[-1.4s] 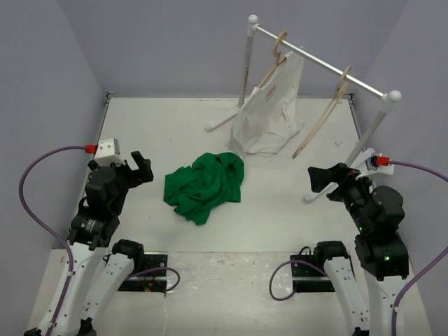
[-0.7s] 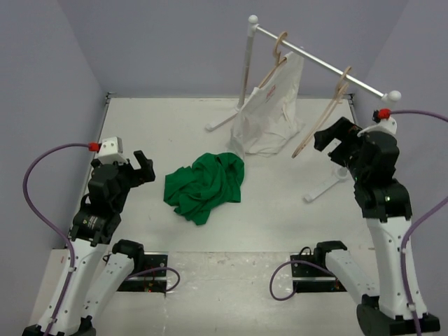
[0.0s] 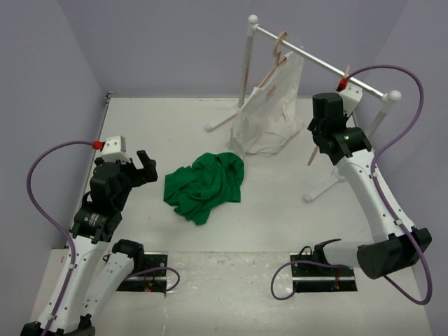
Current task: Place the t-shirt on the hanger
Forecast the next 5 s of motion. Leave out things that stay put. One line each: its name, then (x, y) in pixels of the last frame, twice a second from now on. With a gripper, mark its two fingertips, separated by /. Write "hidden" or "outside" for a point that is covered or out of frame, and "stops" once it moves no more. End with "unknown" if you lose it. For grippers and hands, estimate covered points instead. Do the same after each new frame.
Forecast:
green t-shirt: (205, 185) (205, 185) (205, 185) (205, 185) (202, 185) (194, 185) stops
beige plastic hanger: (332, 116) (323, 125) (315, 135) (307, 145) (298, 155) (295, 156) (293, 156) (291, 156) (289, 157) stops
robot's left gripper: (128, 165)/(154, 161) (128, 165)/(154, 161) (131, 167)/(157, 162) (189, 180)/(213, 184) (201, 193)/(201, 193) (154, 179)/(154, 179) (151, 181)/(176, 174) (193, 189)/(206, 192) (199, 186)/(208, 188) (196, 188)/(205, 190) (200, 190)/(206, 191)
robot's right gripper: (320, 122)/(329, 127) (326, 125)/(327, 126) (321, 136)/(322, 136) (309, 167)/(309, 167) (307, 175)/(307, 175) (303, 177)/(303, 177) (301, 176)/(301, 176) (300, 176)/(300, 176) stops

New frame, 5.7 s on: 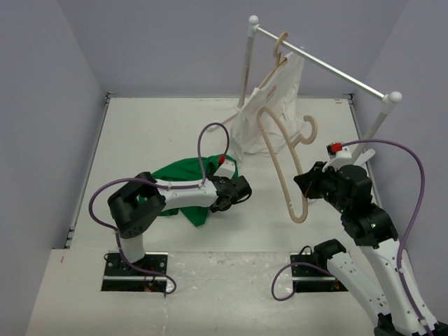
green t-shirt: (192, 186) (191, 186) (190, 186) (188, 186) (186, 185) (186, 185) (186, 182) (187, 177) (189, 172) (194, 172) (195, 168)
beige plastic hanger: (286, 158) (284, 160) (277, 164) (268, 170) (244, 185) (236, 182) (226, 184) (224, 181) (225, 172) (226, 166) (227, 163)
robot's left gripper: (201, 192)/(208, 194) (198, 187)/(202, 188) (197, 185)/(197, 185) (178, 157)/(178, 157) (184, 149)/(184, 149) (187, 150)/(187, 150) (190, 141)/(190, 141) (205, 145)/(205, 145) (219, 135)/(219, 135) (231, 141)/(231, 141) (198, 117)/(222, 138)
robot's right gripper: (296, 177)/(297, 177) (295, 178)/(296, 178) (294, 179)/(295, 179) (283, 186)/(284, 186) (265, 197)/(265, 197) (260, 191)/(261, 191) (250, 195)/(250, 194) (238, 180)/(238, 180) (236, 178)/(237, 178) (238, 180)/(239, 179) (242, 178)/(242, 178)

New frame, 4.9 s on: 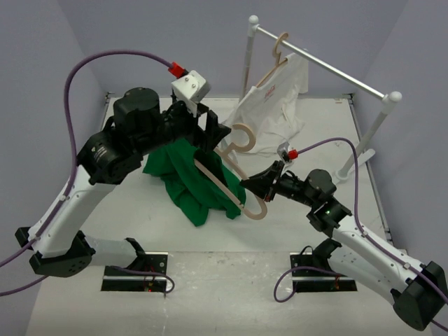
green t-shirt: (195, 172) (198, 158) (196, 157) (196, 158) (197, 157) (197, 158) (199, 157) (203, 153) (200, 158) stops
beige plastic hanger: (227, 166) (227, 154) (225, 153) (223, 151) (224, 148) (225, 150) (227, 146) (233, 139) (230, 147) stops
robot's left gripper: (211, 109)/(232, 129) (197, 143)/(215, 153) (190, 133)/(208, 139) (204, 136)/(204, 136) (188, 129)/(215, 140) (203, 132)/(203, 132) (210, 136)/(210, 136) (195, 135)/(220, 148) (207, 130)/(214, 133) (207, 127)/(207, 127) (197, 126)/(209, 131)
robot's right gripper: (240, 182)/(241, 182) (246, 175)/(246, 175) (246, 174)/(247, 174) (242, 173)/(242, 173) (243, 170)/(243, 170) (244, 172)/(244, 172) (245, 164)/(245, 164) (248, 155)/(249, 155) (248, 162)/(248, 162) stops

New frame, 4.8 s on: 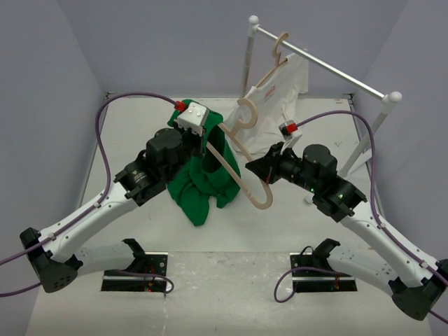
green t-shirt: (202, 160) (202, 162) (201, 162) (203, 165) (203, 168) (199, 169) (202, 162) (198, 161) (199, 165) (200, 174) (196, 188)
beige plastic hanger: (230, 150) (230, 151) (231, 153) (234, 147) (234, 145) (227, 151) (227, 145) (223, 147) (228, 152) (235, 164) (232, 179)
robot's left gripper: (205, 129)/(205, 129) (200, 129)/(215, 135) (203, 128)/(208, 130) (220, 140)/(220, 140) (209, 139)/(209, 139) (218, 145)/(218, 145) (218, 152)/(218, 152) (202, 141)/(202, 141) (199, 131)/(221, 152) (217, 128)/(224, 161) (222, 168)/(220, 186)
robot's right gripper: (247, 164)/(248, 164) (247, 165)/(247, 165) (247, 168)/(248, 167) (248, 161)/(248, 161) (252, 155)/(253, 155) (246, 158)/(247, 158) (239, 154)/(239, 154) (243, 161)/(243, 160) (245, 158)/(245, 158) (263, 175)/(263, 174) (264, 185)/(264, 184)

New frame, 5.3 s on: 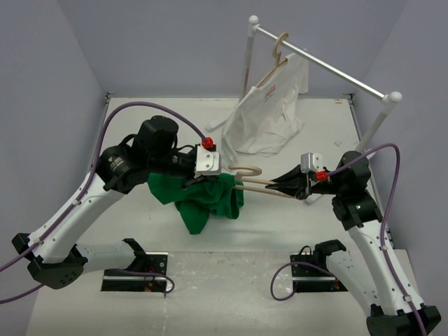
green t-shirt: (196, 192) (198, 187) (198, 186) (203, 187) (222, 179) (235, 178) (236, 184) (237, 190) (247, 198) (259, 207) (266, 201)
beige plastic hanger: (232, 181) (220, 155) (220, 149) (228, 152) (228, 156) (232, 161) (239, 169) (246, 176) (253, 183) (262, 190) (269, 187)
robot's left gripper: (220, 178)/(220, 179) (210, 158)/(211, 159) (210, 156)/(210, 156) (216, 156)/(217, 157) (213, 163)/(213, 163) (219, 161)/(219, 161) (229, 167)/(229, 167) (228, 174)/(228, 174) (242, 191)/(242, 191) (224, 146)/(234, 169) (183, 139)/(203, 153)
robot's right gripper: (265, 185)/(265, 185) (276, 155)/(297, 144) (245, 172)/(256, 172) (234, 186)/(235, 186) (295, 134)/(295, 134) (275, 142)/(275, 142) (265, 142)/(267, 141) (267, 173)/(286, 155) (256, 174)/(257, 171) (264, 166)/(265, 166) (280, 162)/(280, 161)

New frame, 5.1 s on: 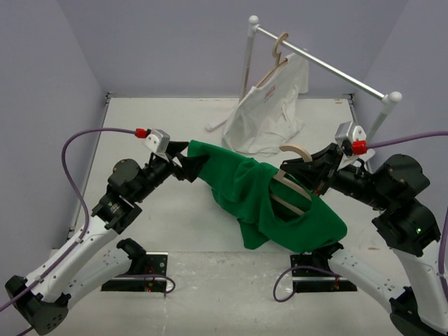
green t-shirt: (267, 200) (262, 198) (258, 197) (257, 196) (257, 196) (258, 197) (256, 197) (256, 193) (256, 191) (254, 199) (252, 204)
beige plastic hanger: (271, 187) (266, 183) (264, 183) (264, 183) (264, 184) (265, 185) (261, 184) (263, 174) (263, 169) (256, 179) (252, 186)
robot's left gripper: (190, 143)/(206, 154) (192, 141)/(192, 141) (193, 141)/(197, 143) (189, 140)/(197, 143) (181, 137)/(196, 142) (195, 140)/(195, 140) (165, 125)/(165, 125) (151, 123)/(151, 123) (164, 97)/(184, 107) (258, 151)/(256, 164) (264, 165)/(263, 170)
robot's right gripper: (282, 162)/(282, 162) (279, 157)/(279, 156) (277, 162)/(277, 162) (278, 162)/(278, 162) (278, 162)/(278, 162) (277, 165)/(278, 164) (274, 170)/(274, 170) (282, 168)/(283, 167) (268, 141)/(269, 141) (258, 163)/(258, 162) (258, 164)/(258, 164)

